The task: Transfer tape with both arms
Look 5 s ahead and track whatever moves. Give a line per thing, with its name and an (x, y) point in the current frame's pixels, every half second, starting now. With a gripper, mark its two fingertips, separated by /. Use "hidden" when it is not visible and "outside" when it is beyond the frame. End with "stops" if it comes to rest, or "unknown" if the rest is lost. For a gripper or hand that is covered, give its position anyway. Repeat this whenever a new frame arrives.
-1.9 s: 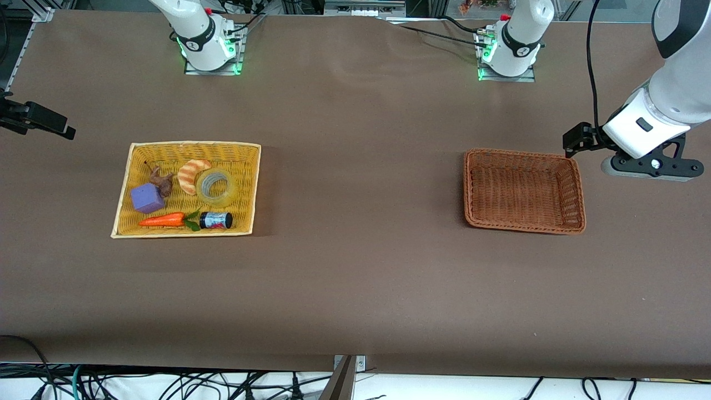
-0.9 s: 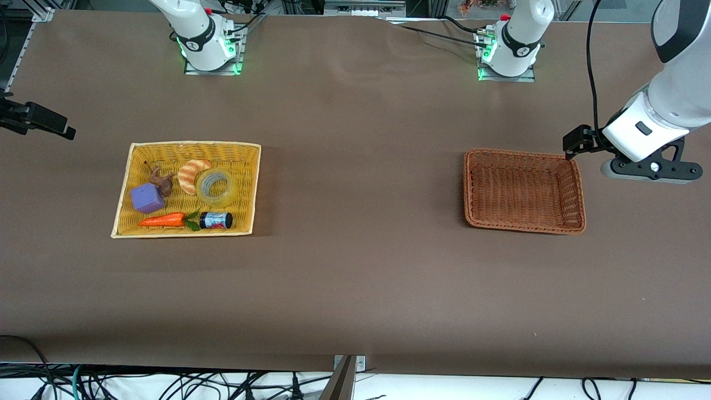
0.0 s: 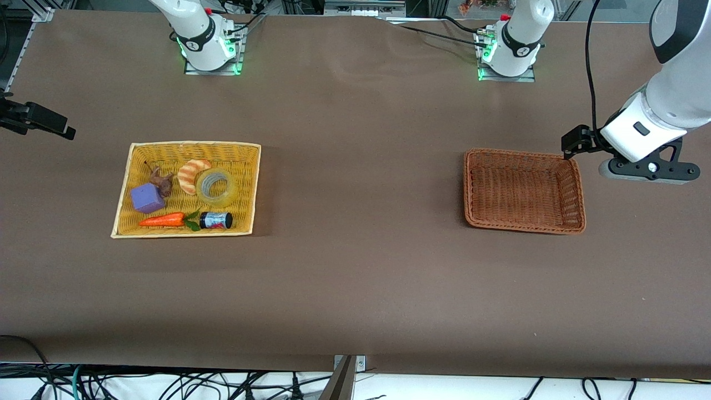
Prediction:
robot's right gripper: (29, 130)/(72, 135) (29, 130)/(72, 135) (29, 130)/(72, 135) (38, 133)/(80, 138) (56, 144)/(96, 149) (117, 172)/(152, 177) (186, 183)/(216, 187) (205, 184)/(233, 188) (211, 188)/(238, 192) (216, 188)/(239, 191) (231, 189)/(237, 190)

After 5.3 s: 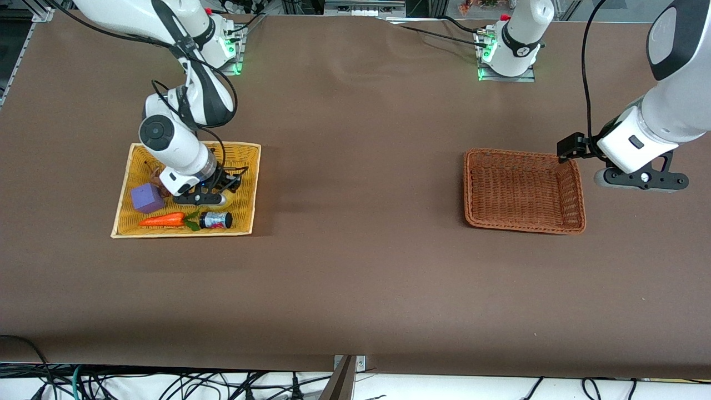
yellowish tape roll: (218, 189) (227, 187) (279, 182) (331, 178) (357, 175) stops
robot's left gripper: (562, 158)/(605, 162) (563, 159)/(606, 162) (565, 159)/(608, 162) (564, 159)/(607, 162) (563, 159)/(606, 162) (563, 159)/(606, 162) (560, 159)/(602, 163) (497, 158)/(537, 162) (404, 163)/(438, 162) (378, 167)/(408, 168) (365, 166)/(393, 168)
robot's right gripper: (227, 191)/(233, 191) (237, 183)/(245, 183) (317, 173)/(325, 173) (364, 169)/(371, 170) (370, 175)/(376, 176) (372, 175)/(379, 176) (366, 175)/(393, 176) (290, 192)/(327, 192) (153, 190)/(196, 191) (67, 181)/(110, 185) outside/(43, 156)

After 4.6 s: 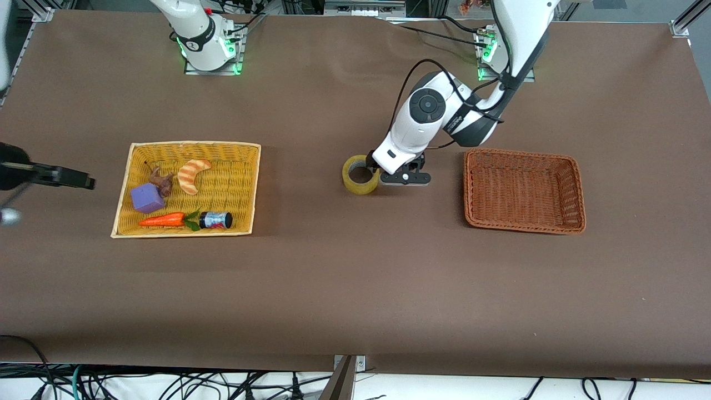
yellowish tape roll: (360, 174) (360, 174) (357, 172) (365, 171) (412, 176) (482, 178) (510, 184) (509, 189) stops
robot's left gripper: (374, 168)/(404, 170) (362, 166)/(390, 168) (362, 167)/(379, 169) (368, 172)/(375, 172) (427, 174)/(435, 175) (503, 181)/(510, 184) (527, 190)/(534, 193) (518, 193)/(532, 199) (525, 185)/(556, 199) (546, 159)/(586, 170) (561, 145)/(606, 155)
robot's right gripper: (50, 180)/(91, 184) (4, 144)/(47, 151) (35, 142)/(78, 146) (36, 146)/(79, 151) stops

